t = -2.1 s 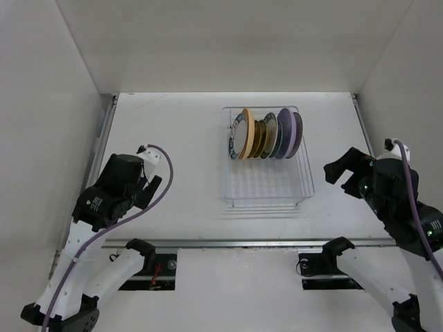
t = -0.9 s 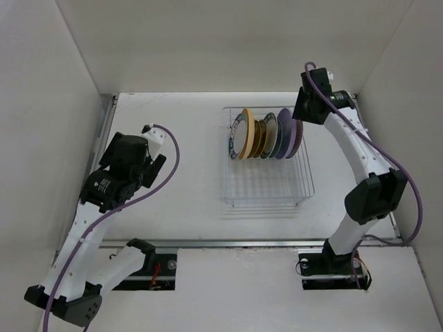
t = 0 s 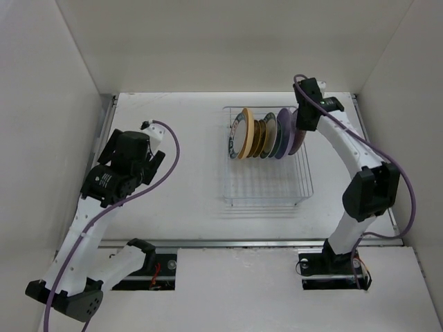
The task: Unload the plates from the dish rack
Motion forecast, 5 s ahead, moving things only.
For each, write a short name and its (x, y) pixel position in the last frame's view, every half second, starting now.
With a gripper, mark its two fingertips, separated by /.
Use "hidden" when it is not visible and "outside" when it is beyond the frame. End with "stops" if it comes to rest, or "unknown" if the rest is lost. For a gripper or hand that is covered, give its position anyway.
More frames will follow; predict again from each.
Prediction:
white plate with orange sunburst: (297, 132) (332, 110) (276, 139) (227, 165) (224, 168) (204, 158) (180, 142) (172, 143) stops
purple plate: (284, 133) (284, 133) (284, 133) (284, 133) (284, 133) (284, 133) (284, 133) (284, 133) (285, 133) (291, 124) (303, 106)
robot's left gripper: (112, 153)/(142, 167) (136, 156)/(164, 172) (183, 165)/(203, 178) (199, 161)/(213, 169) (205, 168)/(207, 168) (183, 157)/(185, 157) (169, 147)/(170, 146) (159, 150)/(162, 148) (152, 157)/(166, 147) (143, 152)/(161, 143) (139, 154)/(159, 145)
robot's right gripper: (308, 128)/(308, 128) (346, 115)/(346, 115) (261, 152)/(261, 152) (243, 161)/(243, 161) (241, 161)/(241, 161) (240, 140)/(257, 141) (276, 116)/(300, 125) (284, 126)/(300, 132) (293, 134)/(295, 135) (306, 129)/(309, 130) (317, 119)/(320, 120)

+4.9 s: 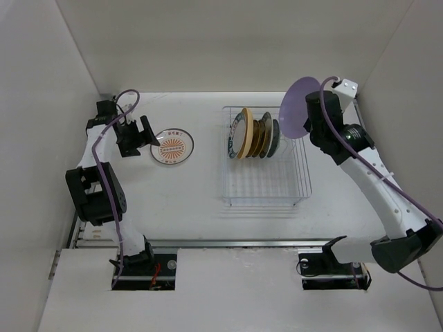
purple plate: (301, 108) (309, 103) (244, 121) (195, 159) (174, 187) (172, 193) stops
small teal patterned plate: (273, 138) (274, 138) (274, 138) (274, 138) (274, 138) (274, 138) (274, 138) (274, 138) (274, 138) (282, 128) (292, 110)
robot's left gripper: (140, 153)/(159, 144) (136, 152)/(157, 144) (128, 151)/(151, 143) (110, 156)/(137, 149) (102, 158)/(132, 152) (99, 157)/(129, 152) (99, 159)/(130, 154) (103, 162)/(133, 157) (104, 163)/(134, 158) (106, 165)/(136, 159) (123, 158)/(149, 156)
robot's right gripper: (316, 118)/(318, 119) (324, 115)/(327, 116) (274, 117)/(276, 117) (208, 157)/(210, 157) (193, 187)/(195, 187) (184, 187)/(198, 185) (191, 140)/(216, 137) (281, 113)/(288, 115) (279, 130)/(285, 132) (286, 135)/(287, 135) (311, 106)/(312, 106)

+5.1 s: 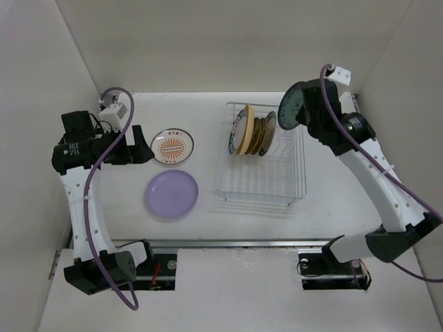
small teal patterned plate: (293, 106) (211, 150) (184, 161) (181, 164) (175, 161) (136, 156) (128, 163) stops
white plate with green lettered rim: (267, 133) (267, 133) (267, 133) (267, 133) (267, 133) (267, 133) (267, 133) (267, 133) (267, 133) (267, 133) (286, 108)
robot's left gripper: (129, 155)/(154, 154) (159, 153)/(176, 154) (158, 156)/(173, 156) (164, 160)/(166, 160) (159, 160)/(160, 160) (117, 162)/(118, 161) (115, 176)/(116, 174) (112, 182)/(120, 170) (107, 177)/(120, 163) (101, 174)/(118, 161) (101, 158)/(123, 149)
robot's right gripper: (305, 109)/(306, 110) (220, 150)/(221, 150) (196, 156)/(196, 156) (193, 159)/(193, 159) (183, 157)/(195, 156) (198, 138)/(218, 139) (235, 131)/(258, 135) (261, 130)/(284, 139) (264, 124)/(284, 132) (279, 126)/(279, 126) (302, 106)/(302, 106)

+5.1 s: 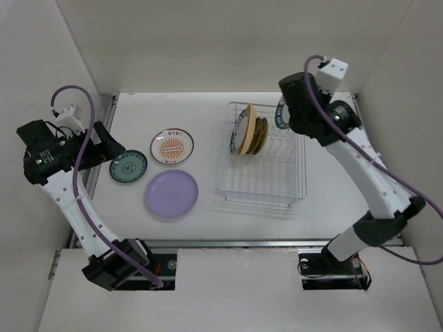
white plate with green lettered rim: (288, 105) (244, 124) (206, 123) (196, 129) (191, 131) (170, 130) (171, 139) (177, 141) (181, 145) stops
robot's left gripper: (101, 156)/(124, 148) (145, 136)/(164, 134) (168, 128)/(186, 129) (183, 134)/(186, 134) (175, 133)/(176, 133) (157, 134)/(158, 134) (155, 143)/(163, 138) (156, 142)/(174, 140) (147, 142)/(169, 141) (122, 132)/(149, 133) (127, 162)/(153, 165)
robot's right gripper: (311, 102)/(311, 102) (264, 119)/(264, 119) (226, 116)/(226, 116) (218, 125)/(218, 125) (205, 121)/(215, 121) (213, 112)/(230, 111) (217, 107)/(235, 105) (220, 109)/(238, 106) (231, 103)/(251, 101) (272, 115)/(289, 120) (270, 130)/(281, 133)

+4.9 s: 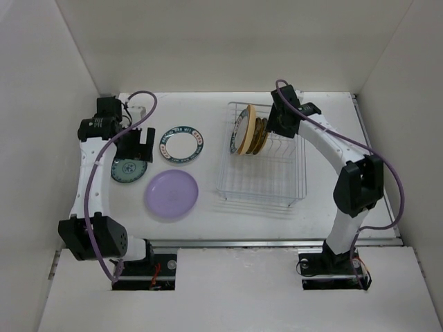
small yellow plate with brown rim: (260, 136) (260, 136) (260, 136) (263, 133) (277, 115) (279, 109) (213, 134) (180, 142) (161, 145) (135, 162) (130, 166)
robot's left gripper: (126, 157)/(152, 160) (129, 162)/(154, 165) (129, 162)/(154, 164) (128, 162)/(154, 164) (127, 155)/(153, 158) (151, 153)/(172, 157) (167, 149)/(181, 148) (171, 142)/(177, 140) (160, 143)/(162, 142) (114, 169)/(116, 168) (104, 179)/(120, 168)
robot's right gripper: (271, 131)/(283, 134) (274, 127)/(284, 130) (268, 125)/(278, 127) (267, 133)/(271, 134) (282, 120)/(283, 120) (299, 108)/(300, 109) (215, 144)/(216, 144) (193, 139)/(194, 139) (184, 138)/(196, 139) (182, 133)/(196, 134) (189, 134)/(203, 133)

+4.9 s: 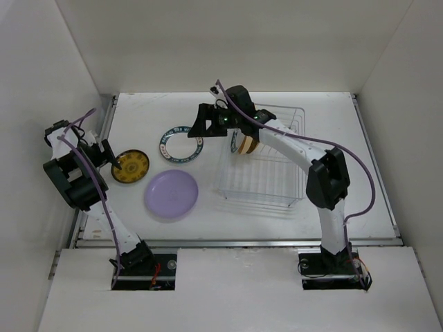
small yellow plate with brown rim: (255, 136) (255, 136) (255, 136) (255, 136) (273, 117) (263, 106) (210, 120) (178, 142) (174, 143) (153, 151) (129, 162)
robot's left gripper: (104, 179)/(120, 168) (97, 174)/(116, 165) (88, 178)/(114, 177) (92, 181)/(117, 180) (92, 174)/(117, 173) (106, 149)/(130, 148) (140, 133)/(158, 133) (144, 149)/(160, 147) (162, 151)/(163, 150) (137, 153)/(138, 152) (118, 173)/(120, 172)
robot's right gripper: (188, 136)/(203, 135) (215, 123)/(236, 123) (267, 114)/(285, 122) (257, 126)/(269, 131) (269, 126)/(271, 126) (295, 107)/(297, 108) (209, 130)/(211, 130) (180, 135)/(181, 135) (178, 141)/(178, 141) (170, 141)/(176, 140) (174, 134)/(185, 133)

